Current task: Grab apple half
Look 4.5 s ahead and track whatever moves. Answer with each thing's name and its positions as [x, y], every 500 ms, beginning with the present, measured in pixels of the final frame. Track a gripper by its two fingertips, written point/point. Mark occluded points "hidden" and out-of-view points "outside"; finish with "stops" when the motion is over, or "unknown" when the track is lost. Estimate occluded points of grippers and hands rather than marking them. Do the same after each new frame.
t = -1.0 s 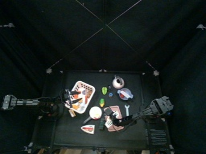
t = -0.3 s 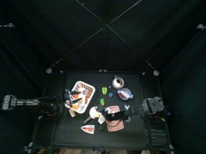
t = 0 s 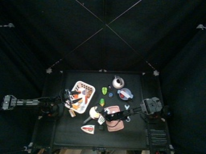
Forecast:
robot's right gripper: [94, 119]/[98, 113] [94, 118]/[98, 112] [94, 118]/[98, 112] [94, 113]/[99, 108] [94, 117]/[99, 112] stops

